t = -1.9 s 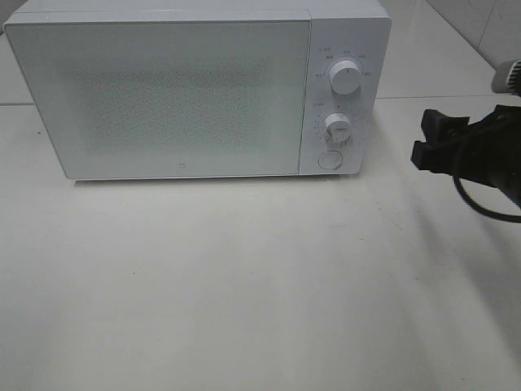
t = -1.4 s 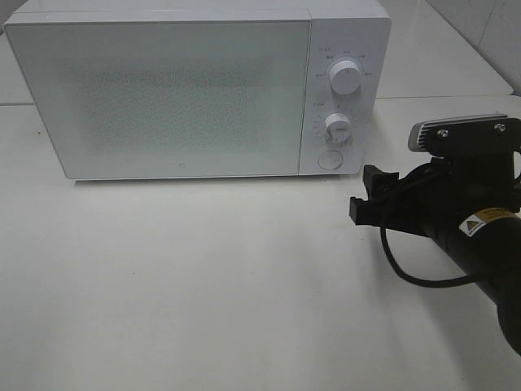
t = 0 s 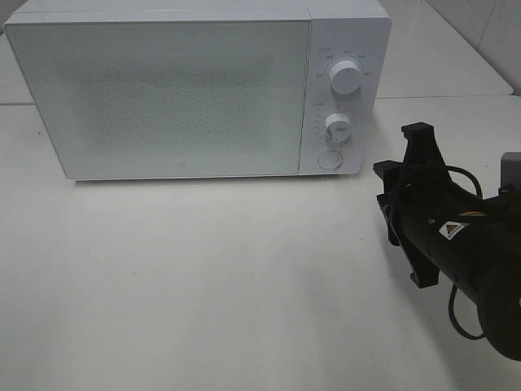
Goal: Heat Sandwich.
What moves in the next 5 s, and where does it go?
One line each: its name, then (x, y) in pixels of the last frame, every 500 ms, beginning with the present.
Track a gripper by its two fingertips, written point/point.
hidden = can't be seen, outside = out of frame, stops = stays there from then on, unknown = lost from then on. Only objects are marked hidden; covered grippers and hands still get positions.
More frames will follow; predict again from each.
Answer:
white microwave door: (169, 99) (169, 99) (169, 99) (169, 99) (169, 99) (169, 99) (169, 99) (169, 99) (142, 141) (102, 177) (83, 188)
black robot gripper: (378, 167)/(379, 173) (378, 180)/(379, 187) (345, 193)/(346, 200) (330, 176)/(331, 182) (330, 160)/(330, 166) (329, 157)/(330, 164) (328, 158)/(329, 165) (327, 157)/(328, 163) stops

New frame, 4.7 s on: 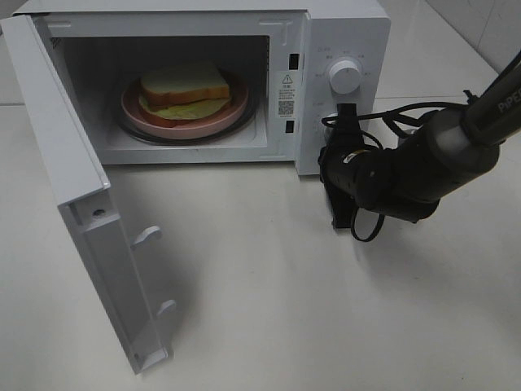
black robot gripper: (326, 155)/(326, 161) (328, 152)/(329, 159) (321, 156)/(323, 162) (315, 147)/(323, 174) (304, 138)/(328, 186) (305, 163)/(331, 190) (330, 183)/(334, 203) (338, 181)/(337, 207) (347, 178)/(341, 211) (322, 156)/(315, 192) (277, 137)/(270, 174)

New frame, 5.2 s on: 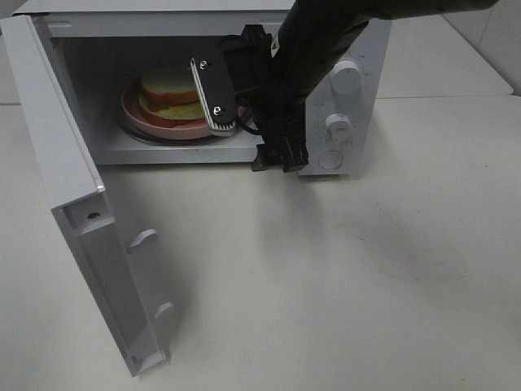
pink plate: (185, 105) (185, 105) (185, 105) (187, 105) (190, 105) (193, 105) (192, 111) (191, 118) (193, 124) (211, 135) (250, 155)
sandwich: (185, 94) (185, 94) (185, 94) (186, 94) (188, 94) (190, 95) (191, 99) (191, 103) (192, 109) (208, 121) (245, 139)
black robot gripper: (259, 130)/(252, 168) (240, 122)/(235, 160) (217, 117)/(212, 155) (211, 118)/(208, 149) (210, 122)/(208, 142) (209, 125)/(208, 135) (217, 131)/(217, 139) (224, 136)/(225, 143) (232, 144)/(234, 152) (257, 158)/(260, 166) (304, 180)/(307, 189)

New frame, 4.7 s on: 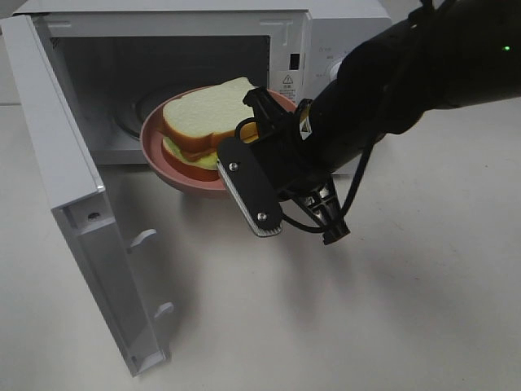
pink plate: (221, 141) (269, 164) (308, 176) (370, 183) (442, 183) (502, 186) (516, 206) hidden hidden hidden hidden
sandwich: (218, 126) (263, 148) (303, 157) (369, 165) (445, 165) (506, 165) hidden hidden hidden hidden hidden
black robot gripper: (271, 165)/(274, 173) (326, 191)/(329, 200) (378, 204)/(382, 213) (444, 213)/(449, 223) (487, 213)/(489, 223) (519, 217)/(519, 227) (519, 237)/(519, 246) (519, 247)/(519, 256) (519, 241)/(519, 249) (517, 245)/(512, 253) (508, 260)/(500, 268)

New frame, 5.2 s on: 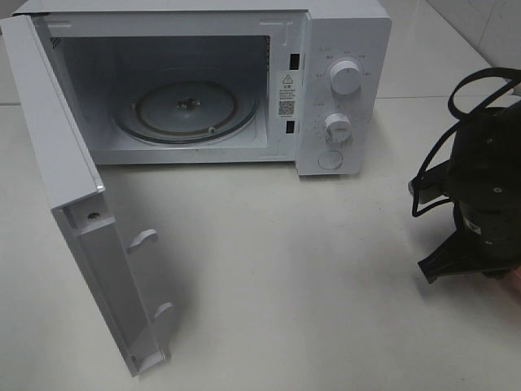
black robot gripper: (503, 266)/(495, 275) (499, 271)/(490, 280) (501, 265)/(480, 277) (503, 256)/(469, 271) (506, 248)/(457, 266) (502, 225)/(457, 246) (501, 207)/(456, 218) (519, 191)/(487, 202) outside outside outside

